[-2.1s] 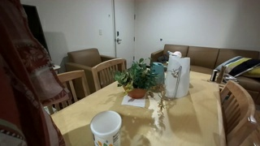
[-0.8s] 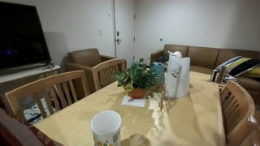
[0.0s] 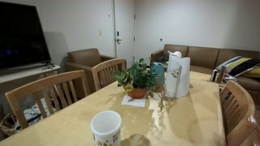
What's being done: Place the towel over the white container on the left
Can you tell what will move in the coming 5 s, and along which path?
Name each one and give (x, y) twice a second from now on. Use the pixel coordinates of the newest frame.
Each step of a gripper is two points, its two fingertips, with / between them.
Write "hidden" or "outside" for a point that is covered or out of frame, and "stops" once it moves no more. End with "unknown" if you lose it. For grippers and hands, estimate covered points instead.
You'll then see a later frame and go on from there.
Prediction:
red patterned towel: hidden hidden (8, 136) (24, 127) (51, 112) (66, 106) (70, 108) (77, 111) (86, 113) (95, 115) (96, 115)
gripper: outside outside outside outside (53, 58)/(51, 57) (70, 55)/(69, 55) (76, 62)/(75, 62) (81, 64)/(79, 64) (110, 62)/(109, 62) (115, 68)/(114, 68) (109, 71)/(108, 71)

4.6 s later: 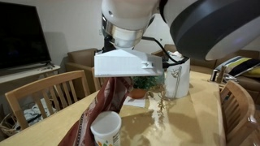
red patterned towel: (97, 115) (95, 115) (89, 113) (82, 113) (77, 122) (82, 122) (96, 114) (106, 116) (115, 118) (118, 119) (107, 129)
gripper: (113, 69)/(112, 69) (107, 71)/(106, 71) (85, 63)/(84, 63) (81, 59)/(80, 58) (75, 62)/(73, 62) (78, 61)/(77, 61) (110, 69)/(109, 69) (129, 73)/(129, 73) (148, 80)/(147, 80) (150, 82)/(149, 82) (149, 88)/(142, 87)

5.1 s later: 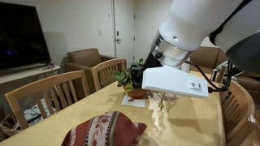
gripper: (147, 89)/(136, 87) (138, 88)/(114, 87) (122, 84)/(93, 84) (106, 87)/(77, 78) (104, 109)/(76, 98) (113, 106)/(86, 97) (144, 102)/(117, 100) (146, 106)/(117, 106) (138, 121)/(109, 119) (138, 133)/(108, 129) (135, 135)/(105, 132)

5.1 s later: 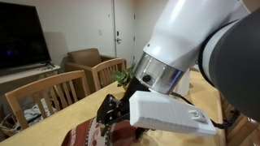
red patterned towel: (104, 132) (104, 132) (104, 131) (104, 131) (106, 129) (110, 128) (113, 127) (114, 127) (113, 128) stops
gripper: (134, 135)/(104, 132) (128, 133)/(106, 131) (118, 131)/(113, 131) (118, 128)/(116, 128) (128, 119)/(127, 119) (137, 116)/(135, 116) (141, 114)/(140, 114) (142, 114)/(140, 113) (140, 118)/(138, 118) (141, 117)/(139, 117) (152, 118)/(136, 113)

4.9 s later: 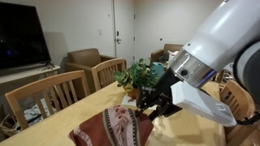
gripper: (149, 118)/(137, 114) (157, 118)/(135, 111) (156, 119)/(134, 115) (153, 127)/(129, 127) (155, 141)/(131, 144) outside outside outside outside outside outside

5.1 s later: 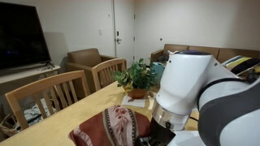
red patterned towel: (113, 129) (113, 129) (113, 129) (113, 129) (113, 129) (113, 129) (113, 129) (118, 130) (121, 130) stops
gripper: outside outside outside outside outside outside outside outside outside (168, 144)/(167, 144) outside

